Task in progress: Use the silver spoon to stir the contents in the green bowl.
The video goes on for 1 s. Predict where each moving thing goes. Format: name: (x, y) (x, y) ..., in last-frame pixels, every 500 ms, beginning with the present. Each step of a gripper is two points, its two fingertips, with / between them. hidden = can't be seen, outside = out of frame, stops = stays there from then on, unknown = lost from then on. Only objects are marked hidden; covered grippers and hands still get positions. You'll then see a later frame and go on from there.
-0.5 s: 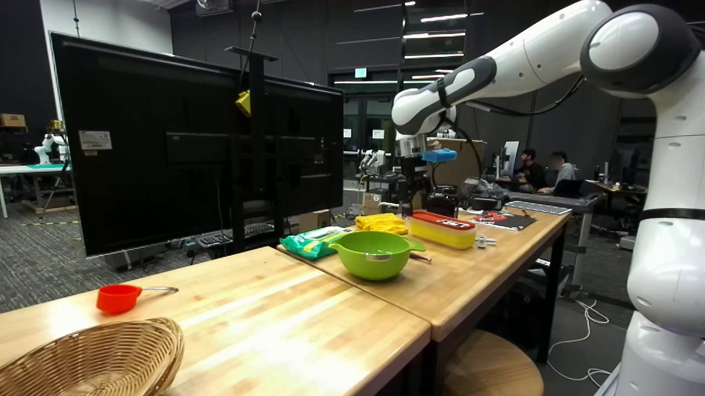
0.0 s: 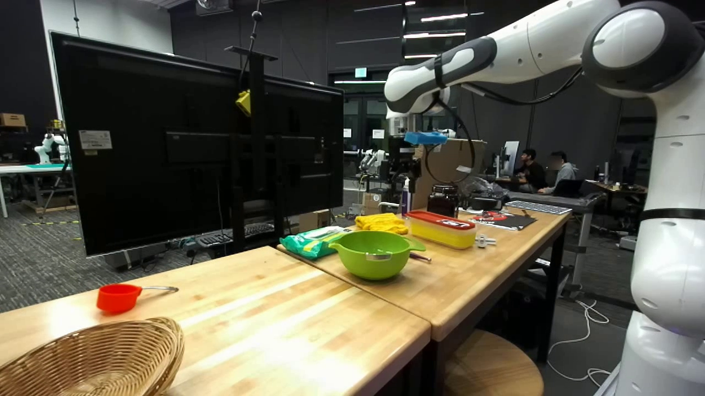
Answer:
gripper: (411, 193)/(392, 196) (400, 186)/(377, 188) (389, 186)/(366, 189)

